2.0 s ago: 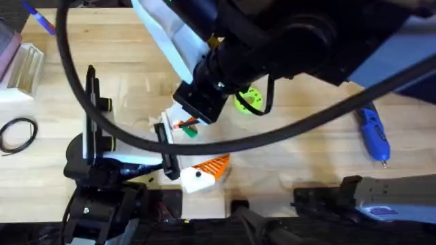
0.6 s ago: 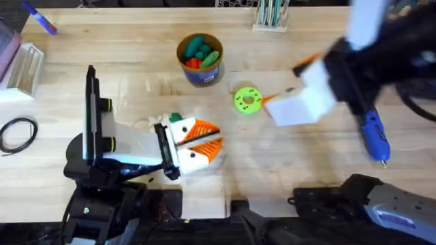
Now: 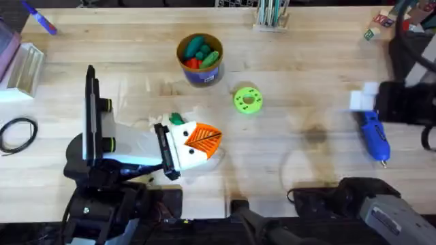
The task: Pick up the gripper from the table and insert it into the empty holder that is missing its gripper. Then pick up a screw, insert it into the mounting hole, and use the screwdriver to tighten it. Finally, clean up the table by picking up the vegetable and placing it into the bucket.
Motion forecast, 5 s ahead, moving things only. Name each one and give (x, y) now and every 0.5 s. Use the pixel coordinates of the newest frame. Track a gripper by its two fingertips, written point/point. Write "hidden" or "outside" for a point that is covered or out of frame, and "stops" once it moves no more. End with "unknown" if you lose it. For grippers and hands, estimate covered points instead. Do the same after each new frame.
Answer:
blue electric screwdriver: (371, 128) (371, 128) (371, 128) (370, 124) (357, 87) (299, 40) (206, 38) (178, 58) (174, 63) (173, 64) (172, 65)
right gripper: (354, 112)/(387, 99) (348, 117)/(387, 110) (349, 119)/(382, 116) (355, 112)/(375, 109) (343, 75)/(361, 69) (286, 28)/(303, 16) (189, 20)/(208, 7) (154, 47)/(173, 29) (151, 52)/(170, 33) (149, 55)/(168, 36) (148, 57)/(167, 38)

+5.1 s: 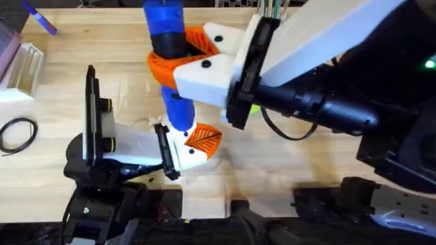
blue electric screwdriver: (172, 65) (172, 67) (172, 68) (170, 68) (172, 39) hidden hidden hidden hidden (287, 63) (287, 63)
left gripper: (221, 133)/(222, 134) (221, 133)/(222, 134) (221, 133)/(222, 134) (221, 133)/(222, 134) (221, 133)/(222, 134) (221, 133)/(222, 134) (221, 133)/(222, 134) (205, 125)/(214, 127) (179, 112)/(201, 114) (152, 99)/(188, 102) (162, 108)/(191, 110)
right gripper: (148, 58)/(167, 38) (148, 59)/(167, 40) (149, 61)/(167, 41) (146, 61)/(165, 41) (145, 19)/(166, 8) (191, 33)/(210, 24) (250, 64)/(264, 53) (274, 75)/(289, 60) (273, 72)/(294, 50) (273, 70)/(298, 41) (273, 70)/(298, 41)

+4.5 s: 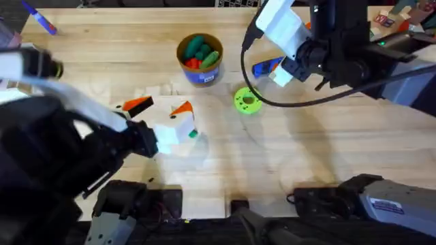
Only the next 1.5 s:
left gripper: (152, 99)/(188, 102) (162, 108)/(191, 110) (172, 116)/(193, 118) (182, 125)/(196, 126)

